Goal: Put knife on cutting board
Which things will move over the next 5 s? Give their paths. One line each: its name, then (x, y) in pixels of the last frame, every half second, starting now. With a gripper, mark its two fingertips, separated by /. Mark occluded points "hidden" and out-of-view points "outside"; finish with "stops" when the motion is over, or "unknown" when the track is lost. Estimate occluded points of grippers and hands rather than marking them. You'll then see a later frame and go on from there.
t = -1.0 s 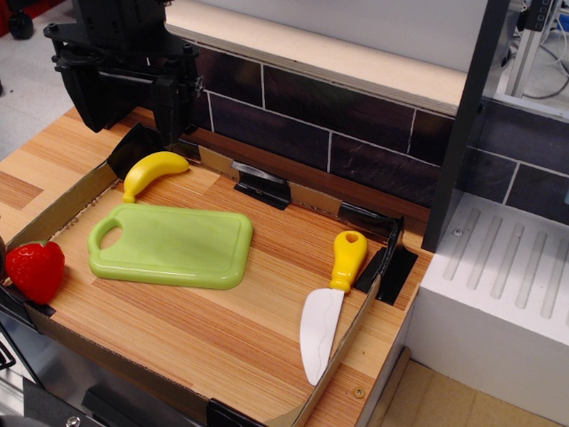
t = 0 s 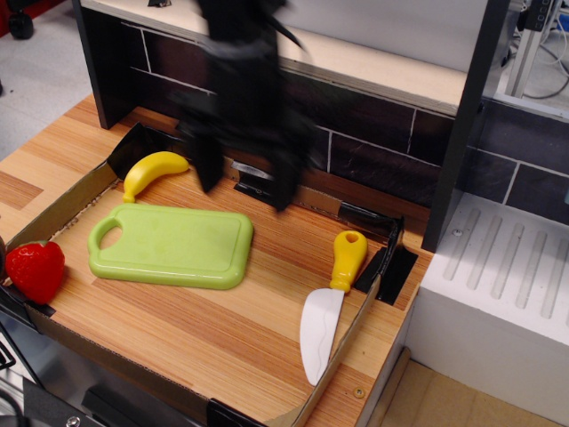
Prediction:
toy knife with yellow handle and white blade: (330, 304) (330, 304) (330, 304) (330, 304) (330, 304) (319, 289) (309, 258) (269, 221) (208, 184) (190, 200) (180, 223)
black robot gripper: (207, 191)/(281, 210) (274, 229)/(344, 248) (288, 234)/(358, 246) (302, 251)/(369, 261) (312, 265)/(369, 277) (323, 259)/(368, 274) (332, 238)/(369, 259) (310, 215)/(328, 237) (253, 178)/(257, 198) (233, 197)/(235, 218) (222, 225)/(222, 247)

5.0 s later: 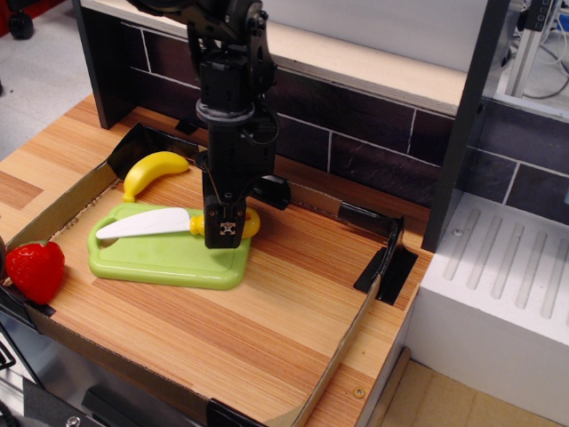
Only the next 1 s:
black robot gripper: (222, 225)/(222, 247) (204, 175)/(227, 207) (190, 132)/(250, 152)

